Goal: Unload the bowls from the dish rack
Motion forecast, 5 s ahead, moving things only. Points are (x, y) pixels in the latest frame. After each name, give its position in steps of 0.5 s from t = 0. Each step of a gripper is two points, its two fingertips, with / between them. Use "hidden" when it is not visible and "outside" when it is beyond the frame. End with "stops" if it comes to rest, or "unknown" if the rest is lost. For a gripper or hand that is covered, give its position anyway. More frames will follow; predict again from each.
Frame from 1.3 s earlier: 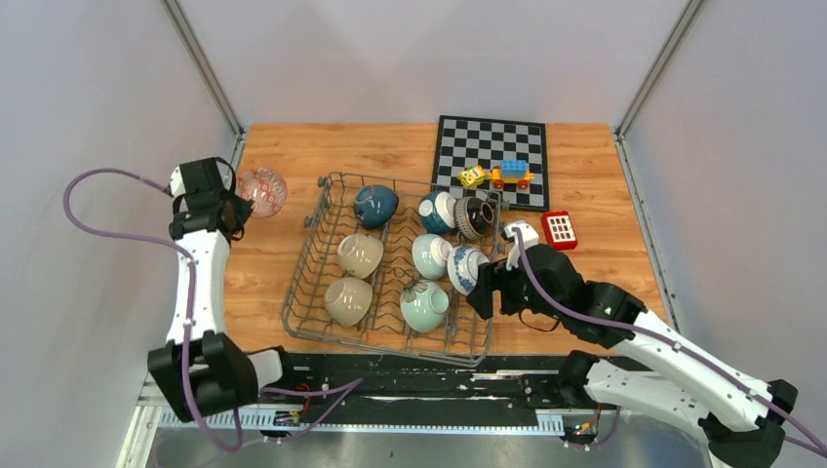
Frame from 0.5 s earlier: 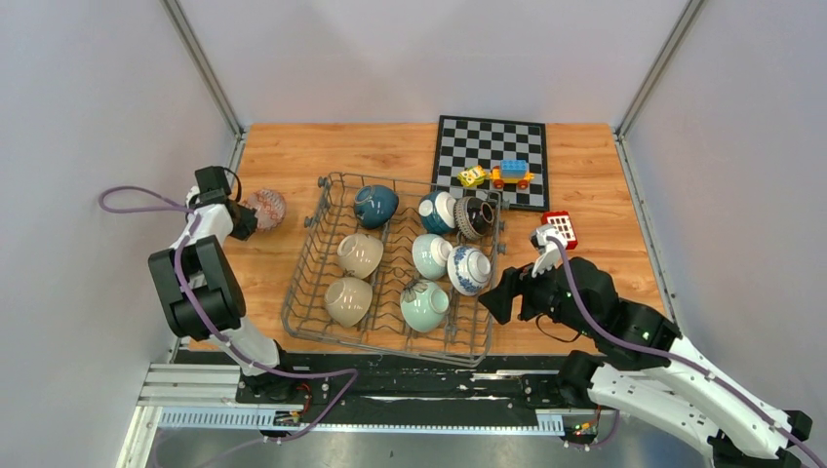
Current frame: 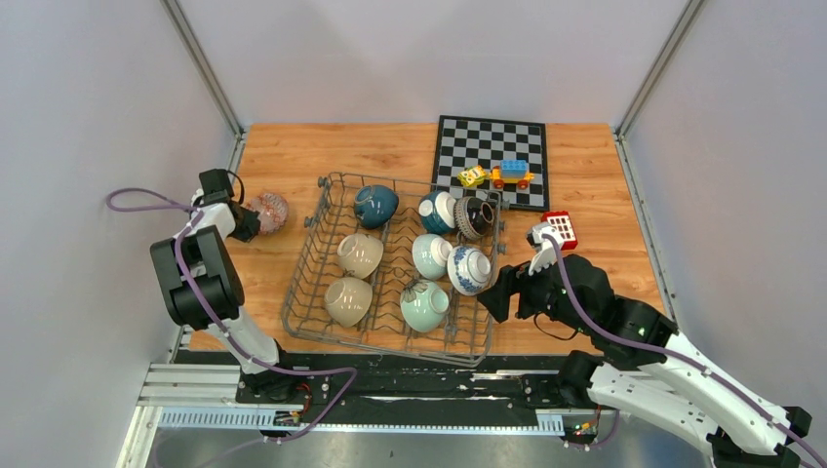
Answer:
robot's left gripper: (256, 231)/(256, 231) (250, 239)/(261, 219) (257, 197)/(283, 168) (359, 210)/(396, 213) (398, 243)/(427, 250) (400, 244)/(428, 248) (432, 246)/(453, 248) (441, 261)/(464, 261) (443, 268)/(464, 267) (444, 275)/(463, 272) (450, 275)/(464, 273)
robot's right gripper: (478, 294)/(506, 282) (480, 293)/(508, 282) (487, 285)/(519, 273) (485, 267)/(516, 255) (462, 261)/(491, 255) (465, 257)/(490, 254) (470, 260)/(491, 258) (469, 264)/(486, 262) stops

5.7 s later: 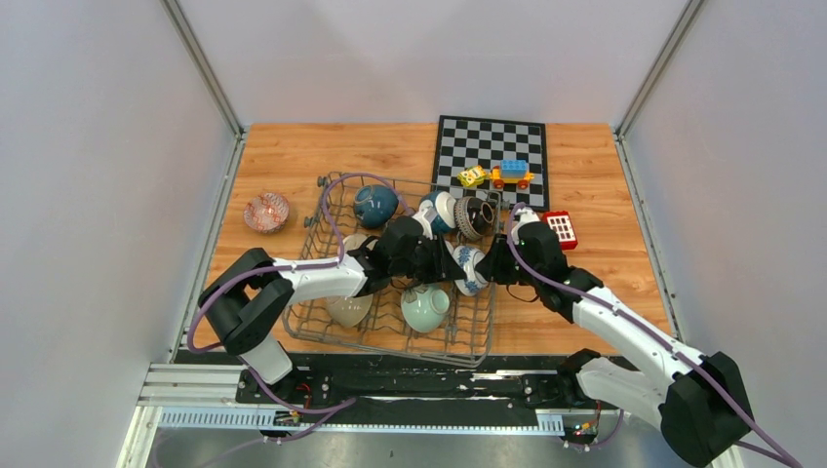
blue and white floral bowl: (470, 269) (472, 269) (473, 278) (475, 282) (476, 280) (475, 279) (474, 281) (474, 281) (476, 278) (479, 259) (440, 230)
robot's left gripper: (460, 277)/(466, 275) (464, 276)/(469, 274) (468, 274)/(470, 273) (474, 271)/(476, 271) (475, 271)/(476, 271) (474, 273)/(475, 273) (473, 278)/(477, 277) (477, 281)/(477, 281) (479, 281)/(479, 281) (486, 258)/(486, 258) (449, 235)/(449, 235)
robot's right gripper: (477, 266)/(483, 266) (479, 263)/(485, 264) (480, 261)/(486, 262) (475, 260)/(482, 261) (475, 261)/(485, 262) (477, 265)/(487, 266) (479, 267)/(484, 268) (479, 267)/(483, 268) (479, 256)/(496, 259) (496, 241)/(513, 239) (520, 239)/(539, 230)

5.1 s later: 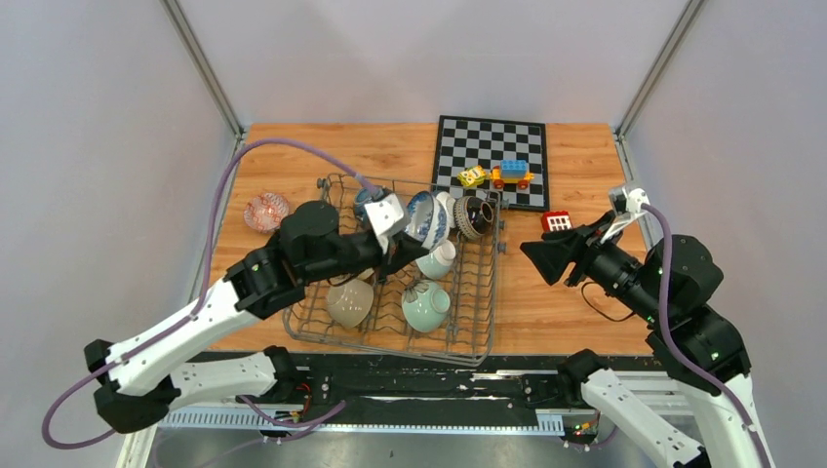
blue and white floral bowl: (428, 221) (432, 258) (437, 294) (442, 331) (440, 334) (438, 336) (439, 332) (462, 293) (473, 264) (462, 264) (460, 264)
robot's left gripper: (429, 249)/(429, 249) (421, 291)/(421, 291) (417, 320)/(416, 320) (419, 350)/(419, 351) (414, 357)/(414, 357) (414, 357)/(414, 357) (435, 332)/(408, 360) (403, 247)/(422, 295) (412, 249)/(448, 244) (423, 255)/(439, 252) (431, 257)/(436, 256)
robot's right gripper: (521, 242)/(540, 232) (507, 236)/(525, 226) (470, 264)/(485, 248) (460, 299)/(472, 283) (454, 315)/(465, 301) (457, 325)/(462, 319) (457, 314)/(457, 314) (492, 270)/(492, 270) (501, 256)/(501, 256) (487, 260)/(487, 260) (485, 261)/(485, 261)

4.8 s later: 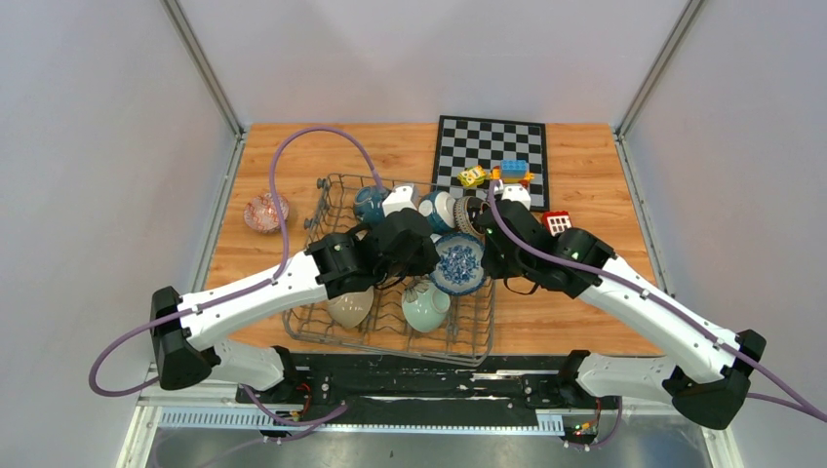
blue and white floral bowl: (460, 264) (459, 264) (427, 243) (305, 166) (260, 181) (257, 189) (263, 199) (265, 203) stops
robot's left gripper: (431, 256)/(438, 256) (432, 259)/(432, 259) (415, 245)/(415, 245) (286, 178)/(286, 178) (243, 200)/(243, 200) (244, 207)/(244, 207) (250, 217)/(250, 217) (251, 220)/(251, 220) (252, 224)/(253, 224) (252, 225)/(254, 221) (250, 227)/(256, 217)
robot's right gripper: (485, 261)/(485, 261) (484, 260)/(484, 260) (460, 254)/(500, 247) (484, 290)/(519, 276) (493, 301)/(524, 286) stops

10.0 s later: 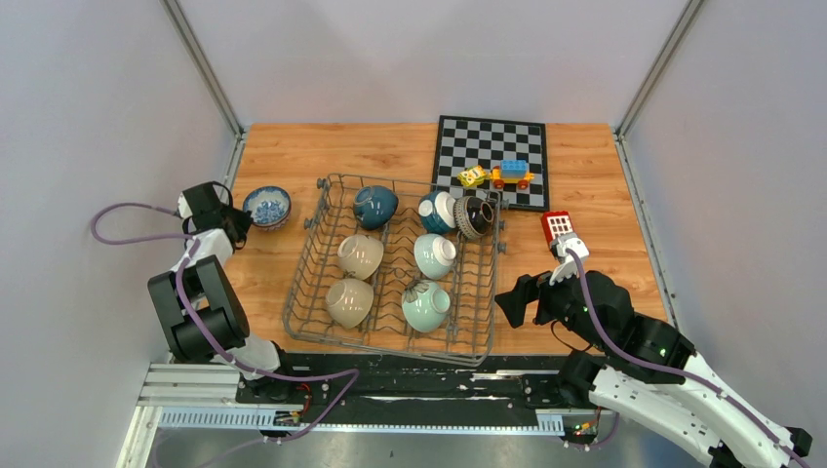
robot's left gripper: (250, 220)/(250, 219) (249, 220)/(249, 220) (247, 225)/(251, 215) (239, 225)/(254, 196) (283, 199)/(320, 183) (356, 225)/(395, 233) (378, 278)/(408, 288) (392, 305)/(416, 305) (406, 306)/(423, 305) stops
robot's right gripper: (497, 294)/(530, 282) (497, 294)/(531, 282) (497, 294)/(531, 282) (497, 295)/(531, 281) (494, 278)/(531, 261) (475, 253)/(514, 240) (450, 287)/(479, 278) (437, 297)/(459, 292) (438, 294)/(451, 293) (442, 296)/(450, 296) (444, 299)/(450, 299)

